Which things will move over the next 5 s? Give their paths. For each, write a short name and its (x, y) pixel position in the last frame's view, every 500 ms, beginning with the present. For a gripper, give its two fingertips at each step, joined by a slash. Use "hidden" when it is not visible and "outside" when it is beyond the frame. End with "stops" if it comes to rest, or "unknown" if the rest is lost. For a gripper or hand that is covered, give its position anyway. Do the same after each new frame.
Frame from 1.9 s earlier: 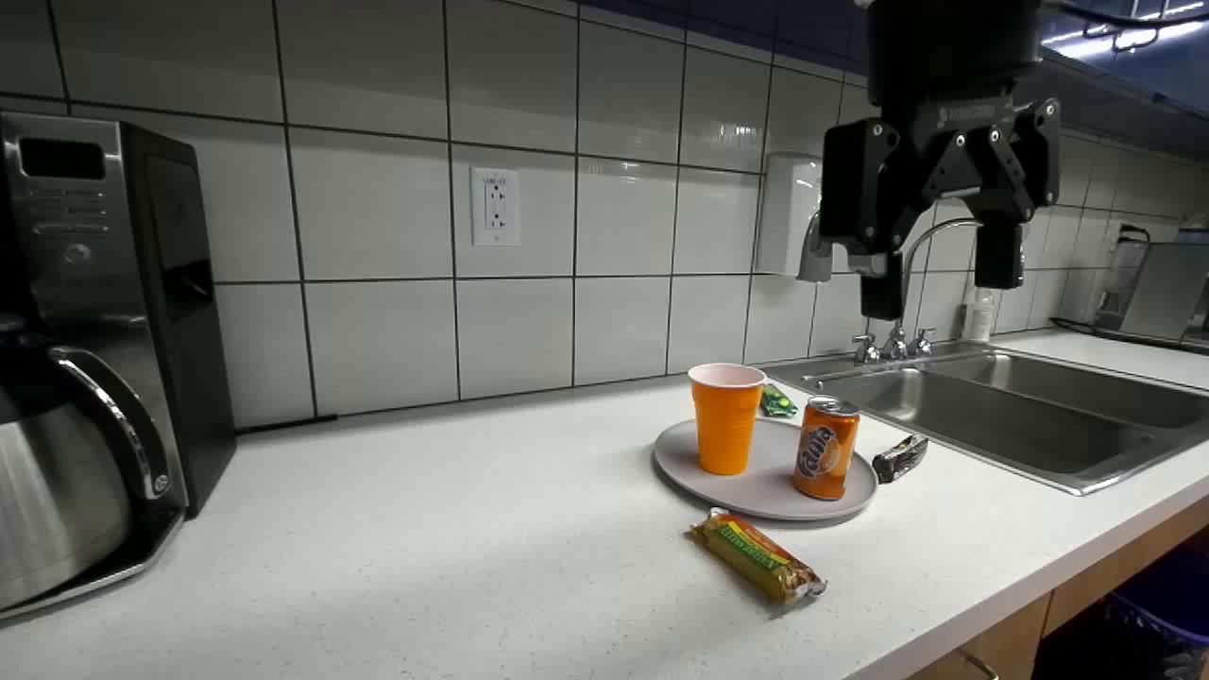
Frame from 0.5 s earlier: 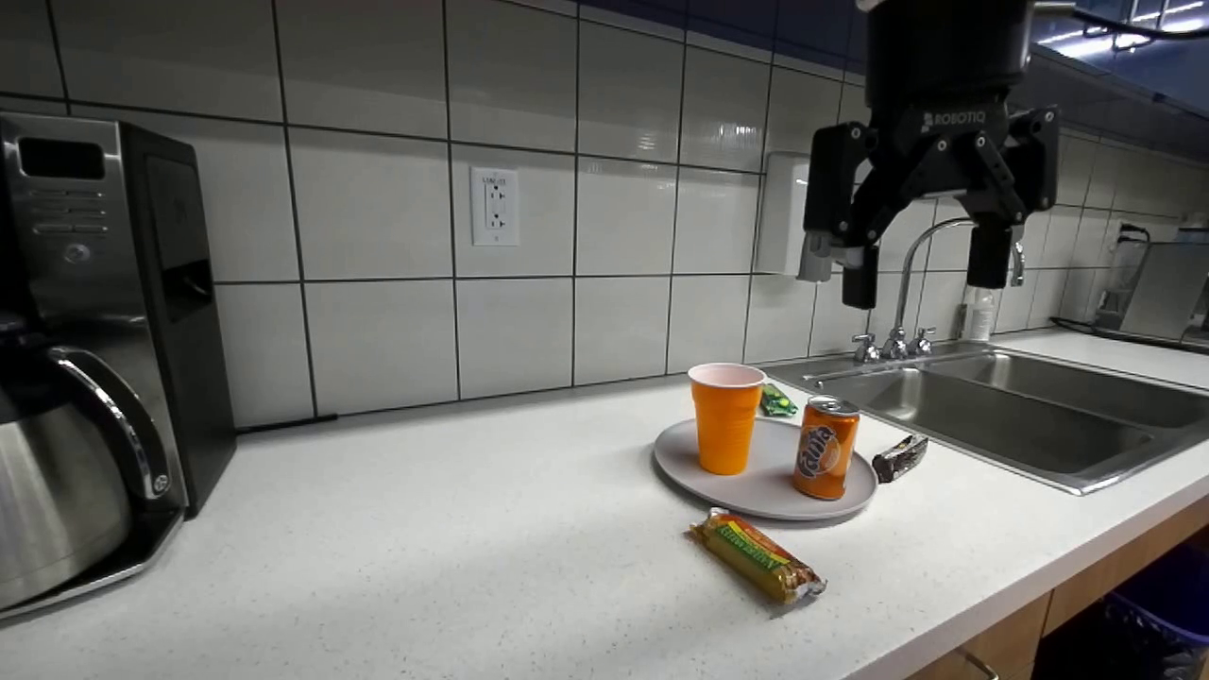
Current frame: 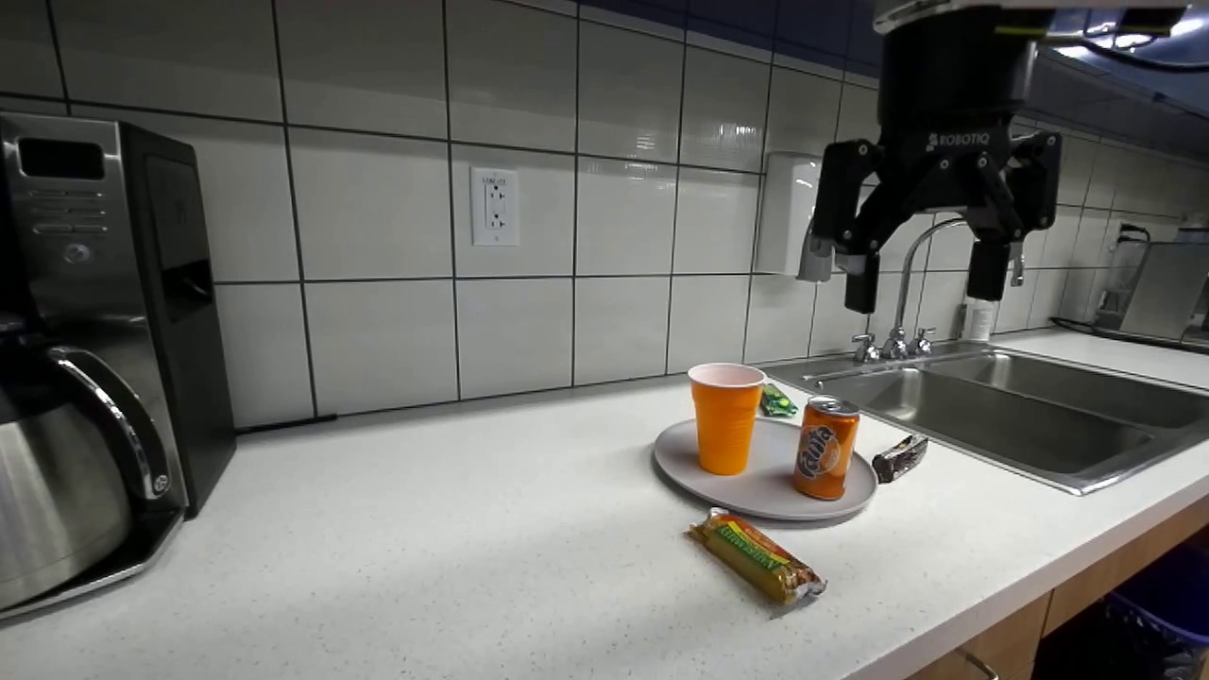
gripper: (973, 296)/(865, 309) (965, 307)/(860, 315) (929, 339)/(831, 343) (902, 361)/(811, 365) (912, 377)/(826, 384) (903, 377)/(823, 385) (892, 383)/(816, 392) (885, 391)/(813, 401) (879, 406)/(810, 417) (864, 415)/(798, 428) (852, 417)/(788, 430)

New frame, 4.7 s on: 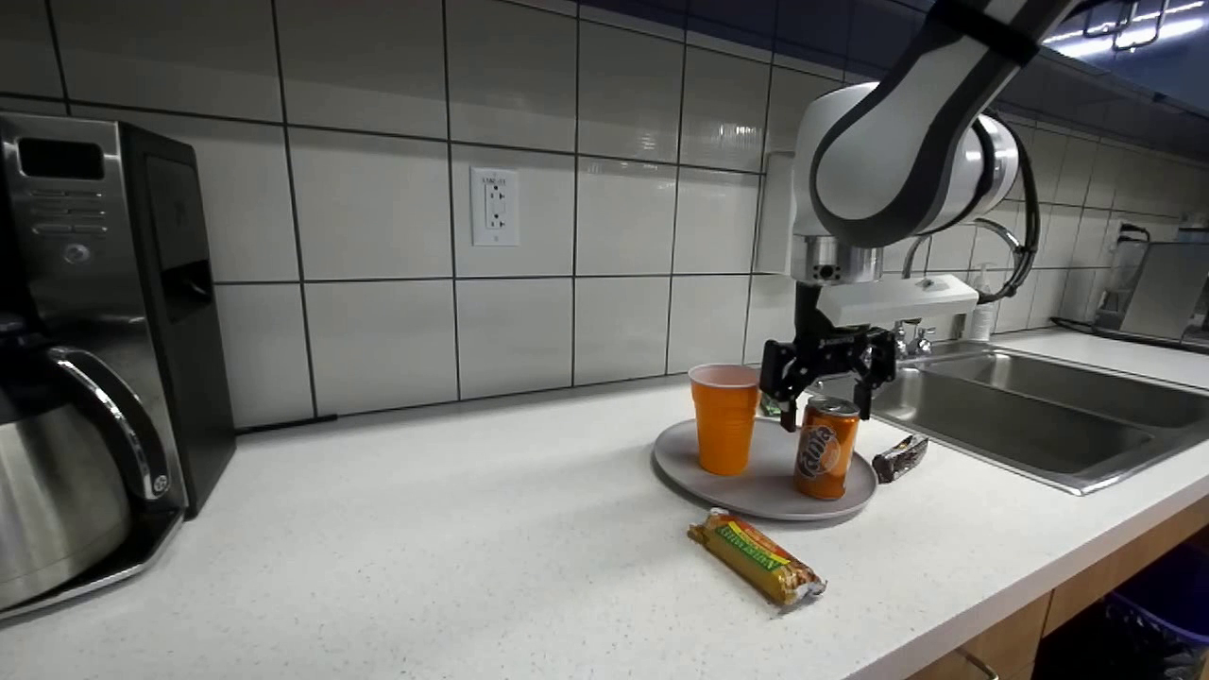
orange Fanta can: (826, 448) (826, 448) (826, 448) (826, 448) (826, 448) (827, 448) (837, 442) (854, 433) (872, 423) (908, 417) (956, 413)
gripper: (856, 417)/(792, 430) (850, 417)/(787, 431) (848, 419)/(786, 432) (848, 420)/(785, 433) (850, 425)/(787, 439) (843, 435)/(800, 445) (842, 433)/(800, 442) (846, 416)/(802, 424) (877, 408)/(832, 415) (923, 408)/(876, 414) (974, 407)/(925, 412)

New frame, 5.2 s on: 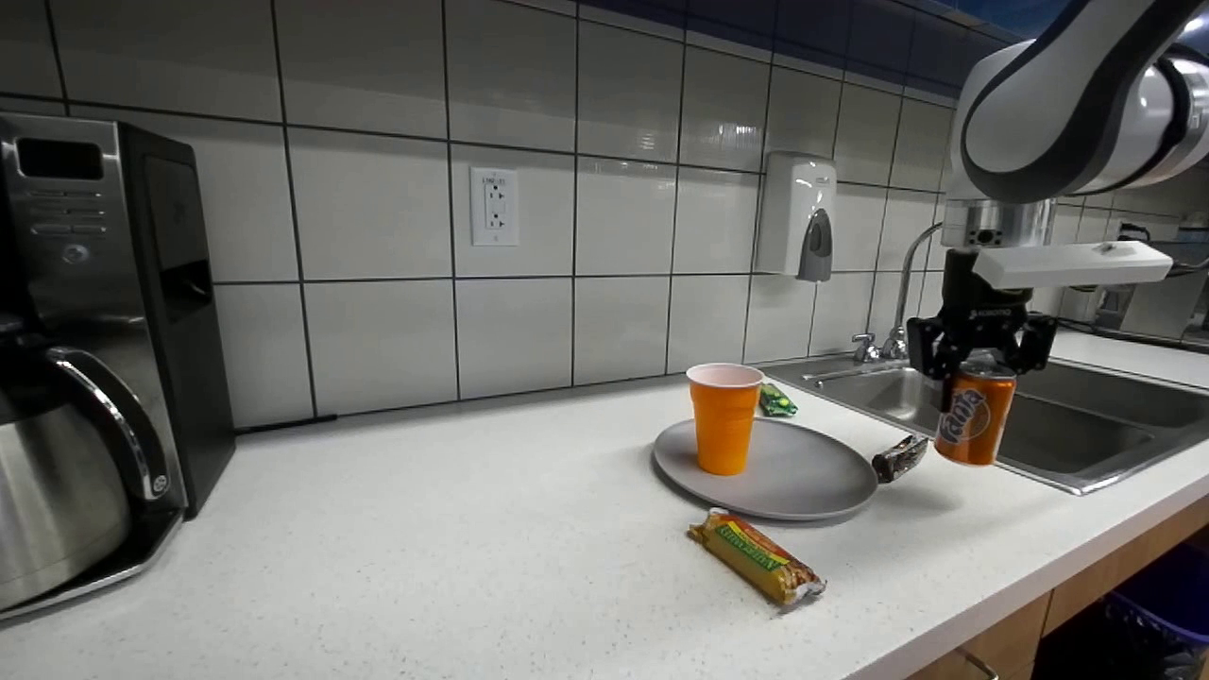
orange Fanta can: (975, 412) (1020, 412) (1055, 417) (1082, 423) (1084, 437) (1082, 449) (1076, 459) stops
gripper: (994, 406)/(944, 410) (1041, 404)/(988, 407) (1085, 407)/(1029, 409) (1103, 416)/(1047, 419) (1106, 431)/(1050, 435) (1105, 441)/(1050, 445) (1096, 451)/(1043, 453) (1099, 448)/(1032, 452) (1098, 430)/(1020, 434) (1071, 396)/(998, 402) (1021, 378)/(953, 384)

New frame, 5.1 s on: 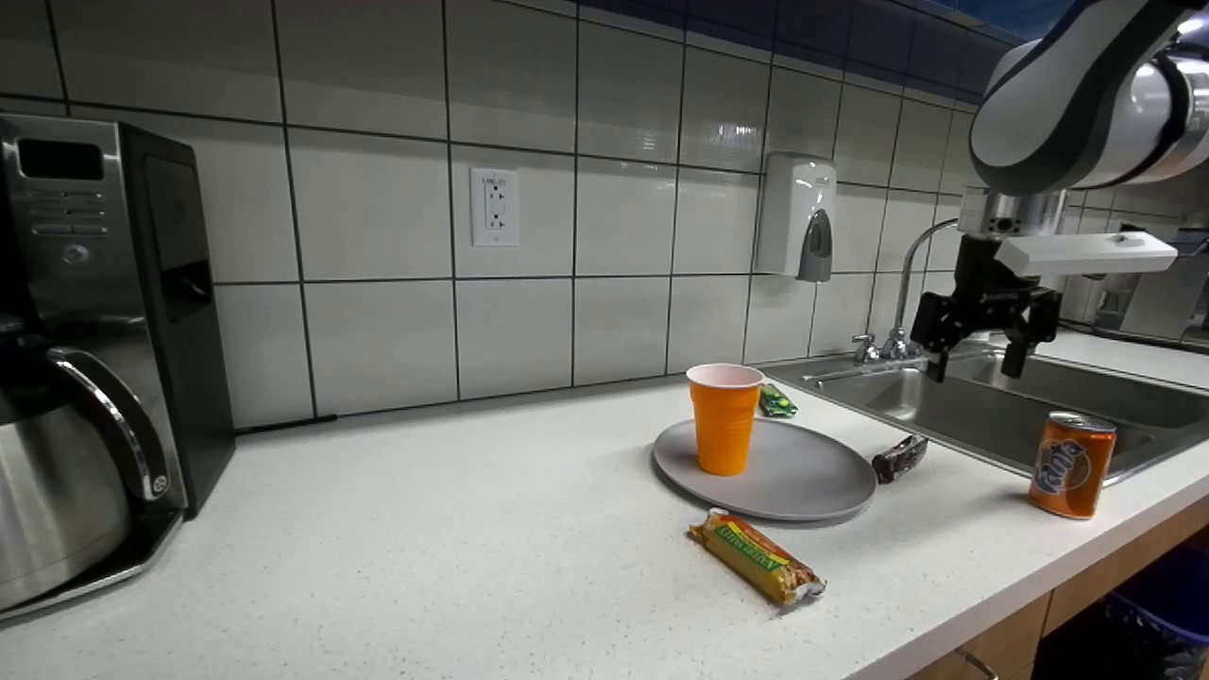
orange plastic cup: (725, 417) (725, 417) (725, 417) (725, 417) (725, 417) (725, 417) (725, 417) (725, 417) (720, 415) (708, 411) (683, 398)
gripper: (1006, 375)/(939, 381) (943, 364)/(879, 371) (892, 355)/(827, 361) (850, 360)/(784, 365) (817, 367)/(753, 374) (801, 369)/(738, 376) (792, 384)/(731, 393) (772, 390)/(732, 396) (752, 396)/(747, 396) (740, 392)/(737, 393) (711, 378)/(708, 378)

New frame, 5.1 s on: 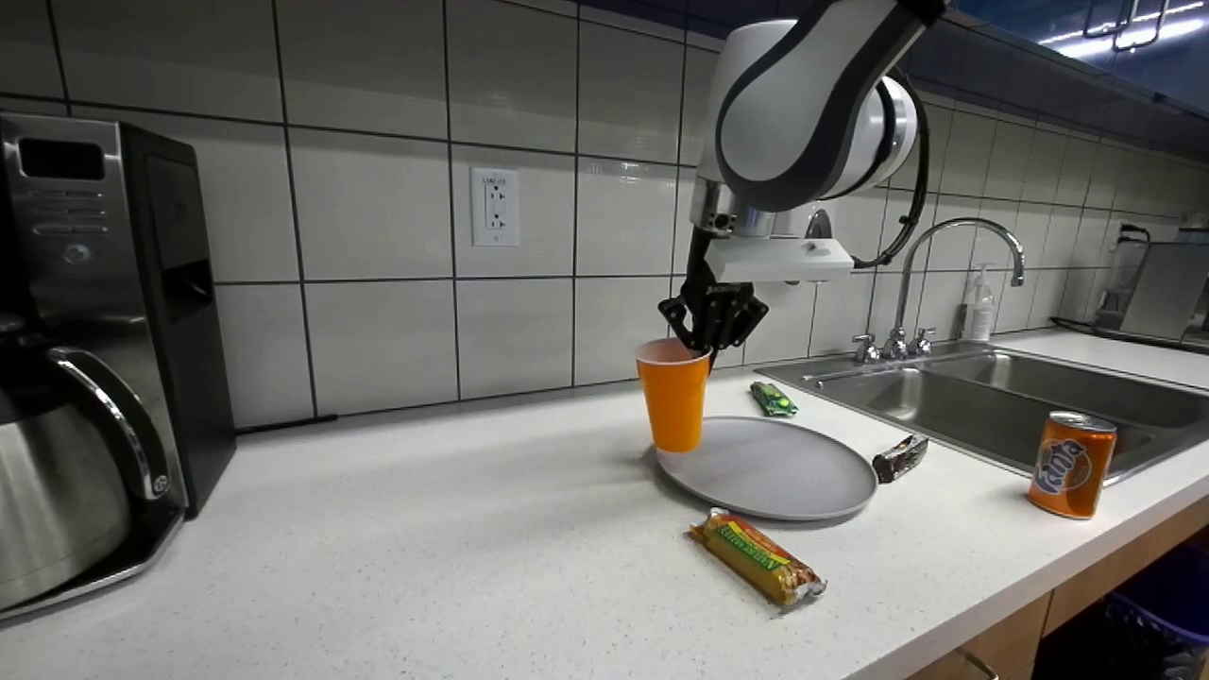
orange plastic cup: (674, 393) (635, 395) (613, 410) (592, 427) (571, 444) stops
gripper: (702, 373)/(699, 373) (665, 373)/(662, 373) (622, 379)/(618, 380) (607, 410)/(604, 411) (609, 411)/(583, 416) (627, 373)/(564, 381) (650, 337)/(581, 343) (707, 350)/(634, 358) (774, 400)/(696, 412) (810, 448)/(731, 466) (810, 477)/(732, 500)

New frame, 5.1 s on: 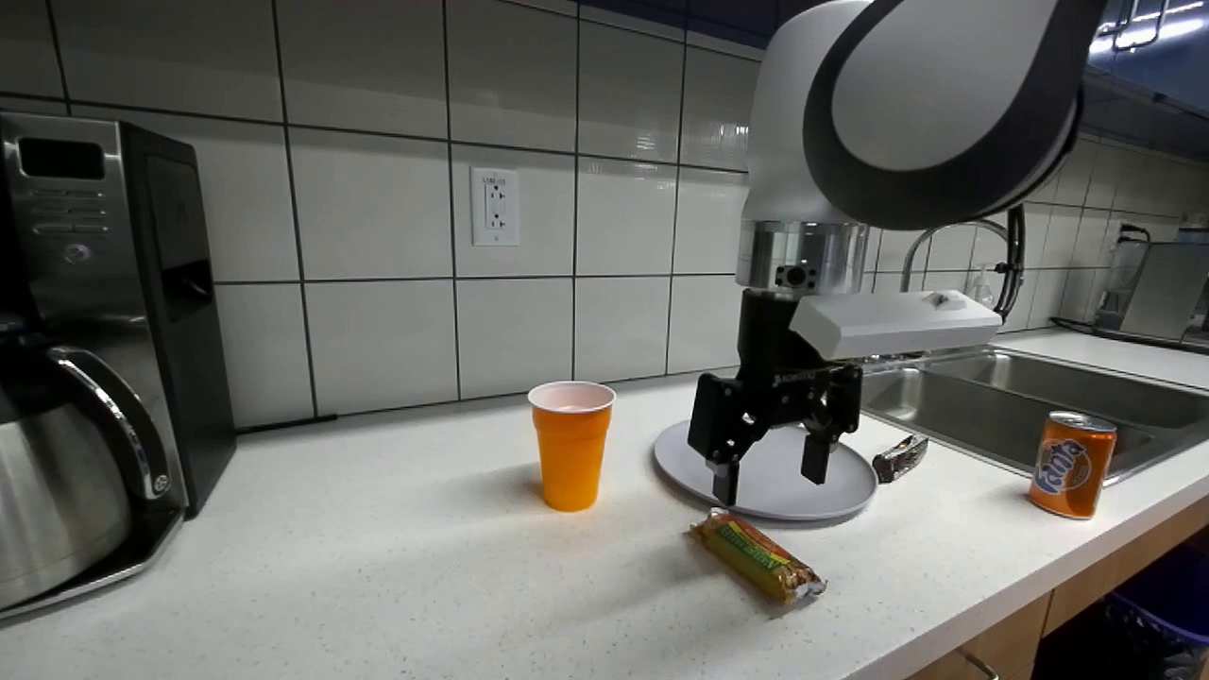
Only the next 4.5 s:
granola bar in golden wrapper: (758, 557) (758, 557) (758, 557) (758, 557) (756, 553) (745, 525) (734, 497) (724, 468) (719, 437) (718, 439)
gripper: (806, 477)/(729, 500) (788, 490)/(714, 514) (798, 512)/(724, 535) (802, 534)/(727, 559) (787, 550)/(735, 569) (772, 552)/(739, 564) (749, 517)/(716, 527) (736, 465)/(704, 471) (730, 437)/(700, 441) (732, 441)/(703, 445)

